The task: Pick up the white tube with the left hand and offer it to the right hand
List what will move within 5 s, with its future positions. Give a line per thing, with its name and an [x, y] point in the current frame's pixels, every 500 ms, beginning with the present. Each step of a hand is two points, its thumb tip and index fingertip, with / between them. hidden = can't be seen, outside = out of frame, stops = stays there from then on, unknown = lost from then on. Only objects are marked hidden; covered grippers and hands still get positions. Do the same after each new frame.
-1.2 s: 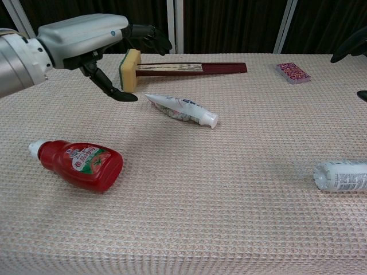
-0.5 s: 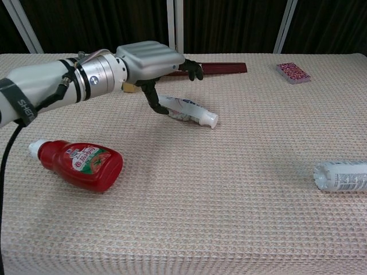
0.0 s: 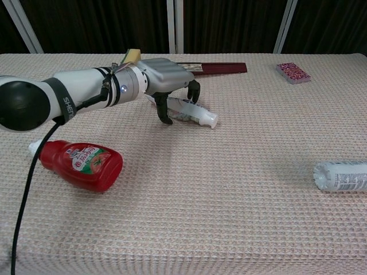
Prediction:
white toothpaste tube: [182, 109] [176, 108] [169, 108] [170, 102] [189, 83] [205, 67] [214, 58] [216, 56] [213, 61] [208, 71] [203, 76]
left robot hand: [171, 123]/[195, 102] [172, 120]/[183, 99] [172, 113]/[176, 97] [175, 105]/[177, 89] [193, 87]/[194, 68] [206, 72]/[206, 49] [213, 65]/[212, 40] [215, 64]/[214, 37] [210, 70]/[212, 43] [205, 80]/[210, 54] [204, 85]/[208, 59]
right robot hand: outside outside outside outside outside [296, 47]/[307, 0] [287, 38]/[291, 0] [276, 29]/[276, 1] [275, 26]/[275, 9] [275, 29]/[277, 20] [266, 37]/[262, 25]

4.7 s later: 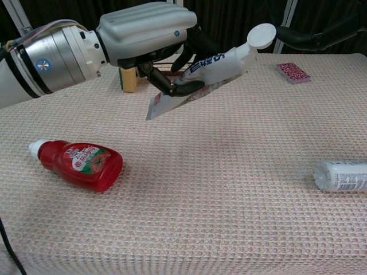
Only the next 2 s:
white toothpaste tube: [205, 75] [202, 77] [186, 82] [160, 105] [167, 112]
left robot hand: [204, 84]/[209, 58] [204, 85]/[208, 60] [187, 88]/[191, 66] [160, 105]/[168, 92] [157, 103]/[174, 99]
right robot hand: [274, 32]/[276, 23] [260, 41]/[252, 26] [280, 30]/[285, 23] outside outside

